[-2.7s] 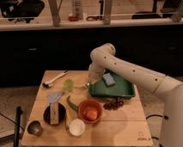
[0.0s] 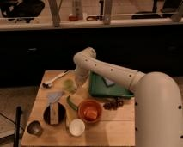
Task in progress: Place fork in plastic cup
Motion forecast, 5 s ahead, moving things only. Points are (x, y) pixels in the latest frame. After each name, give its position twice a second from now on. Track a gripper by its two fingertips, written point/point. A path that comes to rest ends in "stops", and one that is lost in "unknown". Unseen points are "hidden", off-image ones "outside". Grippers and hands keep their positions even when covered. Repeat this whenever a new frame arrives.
metal fork: (74, 90) (73, 92) (71, 94) (69, 93) (67, 92) (65, 91) (64, 90) (63, 89) (63, 89) (64, 88) (64, 87)
robot's right gripper: (79, 87)/(78, 86) (78, 88)/(77, 87) (77, 89)/(76, 88) (75, 87)/(74, 87) (73, 86)/(72, 85) (70, 85)/(69, 84) (68, 84)/(67, 84) (68, 84)/(67, 84) (67, 84)/(66, 83) (68, 83)/(67, 83) (70, 84)/(65, 82)

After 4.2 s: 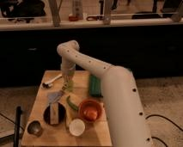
metal fork: (63, 88) (64, 87) (65, 87) (65, 87) (66, 85) stops
robot's right gripper: (68, 83)/(67, 83) (68, 83)/(67, 82) (72, 84)/(63, 81) (76, 85)/(60, 79) stops

